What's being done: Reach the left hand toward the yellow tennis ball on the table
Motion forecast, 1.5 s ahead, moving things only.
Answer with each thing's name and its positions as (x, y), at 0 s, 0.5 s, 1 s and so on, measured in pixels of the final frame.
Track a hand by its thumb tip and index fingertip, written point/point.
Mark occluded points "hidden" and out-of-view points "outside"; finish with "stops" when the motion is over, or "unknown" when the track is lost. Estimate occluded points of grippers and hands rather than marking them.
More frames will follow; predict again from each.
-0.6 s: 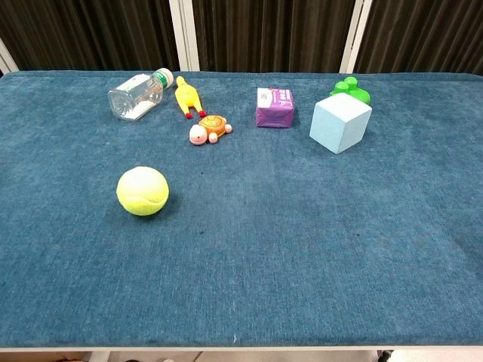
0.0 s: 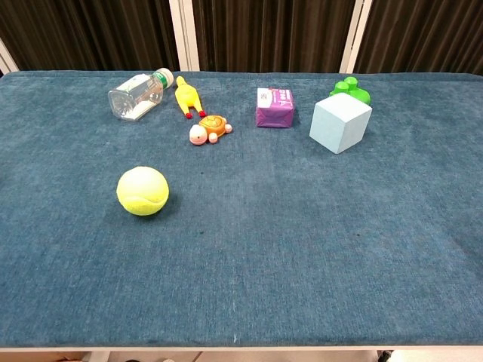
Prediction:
left five-fingered robot hand: outside outside (66, 230)/(109, 137) (124, 240)/(169, 151)

